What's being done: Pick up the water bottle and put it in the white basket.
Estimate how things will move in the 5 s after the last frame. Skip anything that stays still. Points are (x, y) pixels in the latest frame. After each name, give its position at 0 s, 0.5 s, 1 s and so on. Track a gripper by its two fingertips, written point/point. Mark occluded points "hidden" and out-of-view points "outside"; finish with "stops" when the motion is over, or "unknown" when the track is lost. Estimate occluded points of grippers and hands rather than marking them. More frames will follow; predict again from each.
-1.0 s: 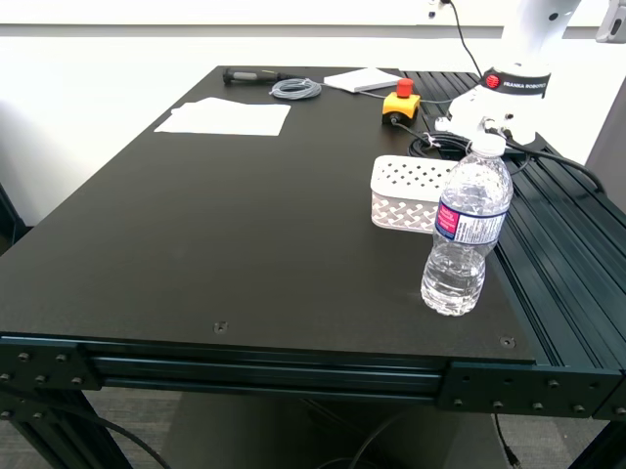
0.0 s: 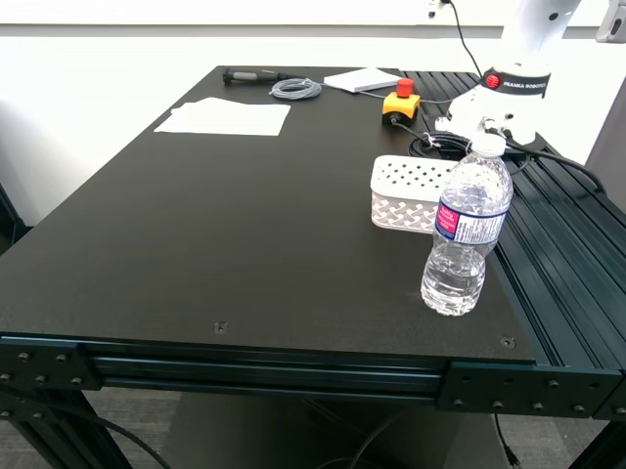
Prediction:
clear plastic water bottle: (468, 226) (468, 226) (468, 226) (476, 225) (486, 225) (496, 225) (468, 142) (445, 115) (440, 130) (431, 138) (425, 141)
black robot gripper: outside outside (434, 95)/(437, 89) (453, 116)/(455, 109) (475, 143)/(478, 134) (498, 170)/(500, 159) (472, 102)/(477, 93) (449, 78)/(456, 71) (443, 89)/(449, 80) outside outside

